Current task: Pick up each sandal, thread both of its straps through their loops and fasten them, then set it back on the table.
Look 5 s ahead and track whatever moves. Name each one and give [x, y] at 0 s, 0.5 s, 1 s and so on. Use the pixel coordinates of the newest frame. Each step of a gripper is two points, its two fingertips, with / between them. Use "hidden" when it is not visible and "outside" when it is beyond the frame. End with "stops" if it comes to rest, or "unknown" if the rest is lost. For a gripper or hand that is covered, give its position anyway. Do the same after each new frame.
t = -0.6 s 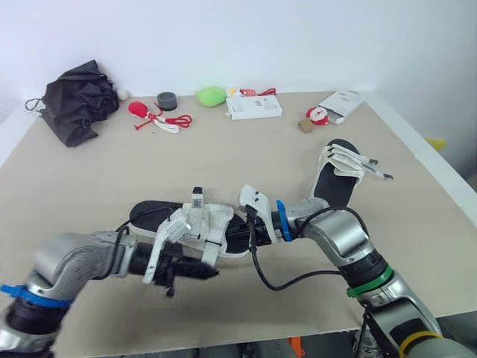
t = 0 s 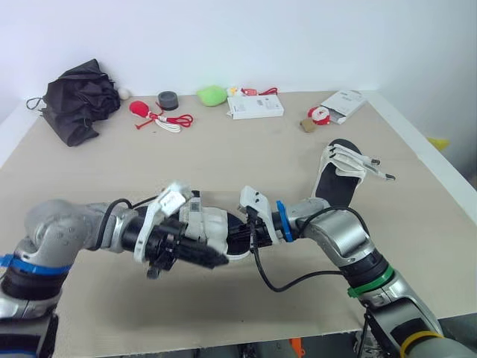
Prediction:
black and white sandal: [194, 229] [194, 228] [194, 228] [194, 227] [195, 228] [196, 228] [196, 228] [191, 221] [158, 188] [137, 169] [133, 170]
left gripper: [228, 260]/[226, 263] [232, 232]/[230, 235] [236, 204]/[234, 207] [226, 166]/[225, 169] [196, 165]/[195, 173] [177, 221]/[178, 236] [184, 231]/[189, 248] [196, 224]/[202, 237] [163, 181]/[171, 190] [145, 155]/[156, 161] [142, 158]/[152, 163]
right gripper: [221, 233]/[221, 241] [222, 233]/[223, 241] [224, 233]/[225, 240] [228, 229]/[229, 235] [244, 224]/[245, 228] [259, 227]/[260, 232] [253, 233]/[253, 237] [249, 224]/[250, 229] [247, 191]/[247, 194] [244, 174]/[244, 177] [242, 177]/[242, 180]

